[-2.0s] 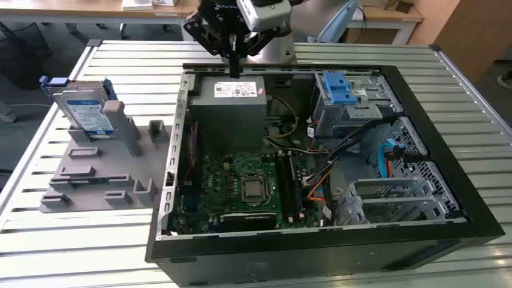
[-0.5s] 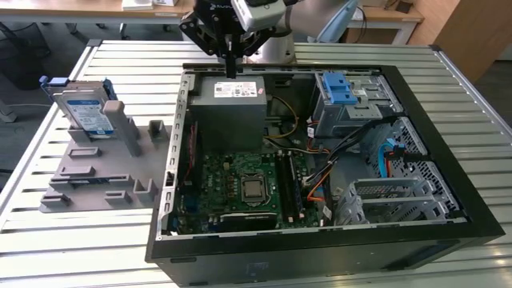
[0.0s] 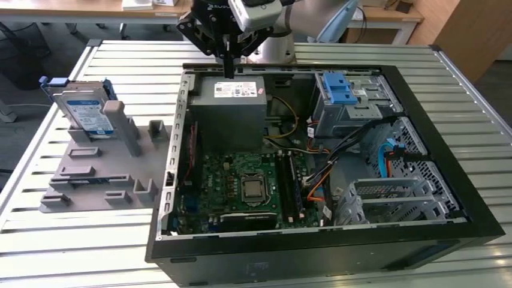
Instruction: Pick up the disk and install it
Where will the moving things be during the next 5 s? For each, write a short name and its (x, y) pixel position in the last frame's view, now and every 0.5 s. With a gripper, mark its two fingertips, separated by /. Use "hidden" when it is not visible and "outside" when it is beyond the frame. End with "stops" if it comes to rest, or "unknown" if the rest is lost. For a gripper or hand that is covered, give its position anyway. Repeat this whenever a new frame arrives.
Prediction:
gripper: (230, 76)/(230, 76) (229, 76)/(228, 76) (228, 76)/(228, 76) (227, 76)/(226, 76) (226, 76)/(226, 76) (225, 76)/(225, 76) (224, 76)/(223, 76) (223, 76)/(223, 76) (223, 76)/(223, 76) (219, 76)/(219, 76) (216, 77)/(215, 77)

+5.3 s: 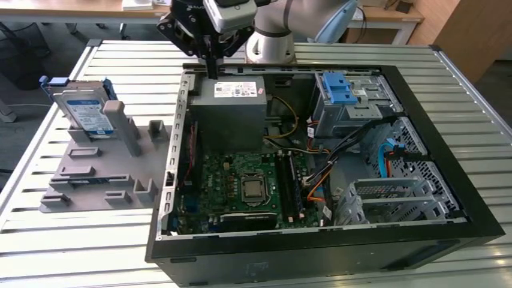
gripper: (214, 77)/(214, 77) (212, 77)/(212, 77) (209, 77)/(209, 77) (206, 77)/(206, 77) (202, 77)/(202, 77) (198, 77)/(197, 77) (192, 75)/(192, 75) (187, 73)/(186, 73) (173, 72)/(173, 72) (167, 71)/(167, 71) (167, 71)/(167, 71)

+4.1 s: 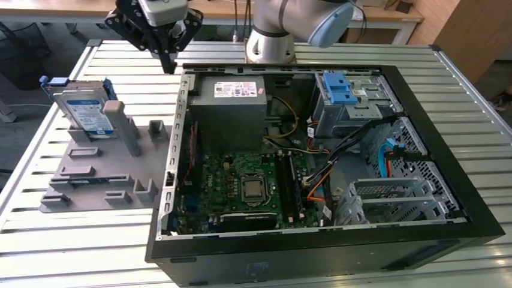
gripper: (171, 72)/(170, 72) (167, 71)/(167, 71) (167, 71)/(166, 71) (162, 71)/(161, 71) (158, 71)/(158, 71) (148, 71)/(147, 71) (138, 72)/(137, 72) (127, 72)/(126, 72) (118, 71)/(117, 71) (105, 71)/(105, 71) (95, 73)/(94, 73)

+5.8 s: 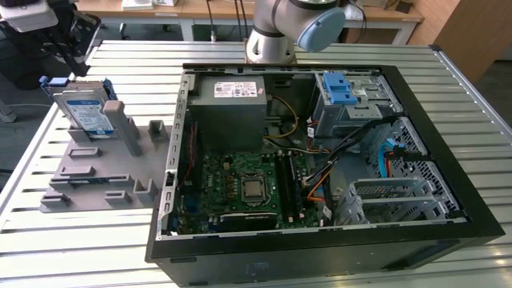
gripper: (82, 75)/(82, 75) (71, 74)/(71, 74) (60, 73)/(59, 73) (54, 74)/(54, 74) stops

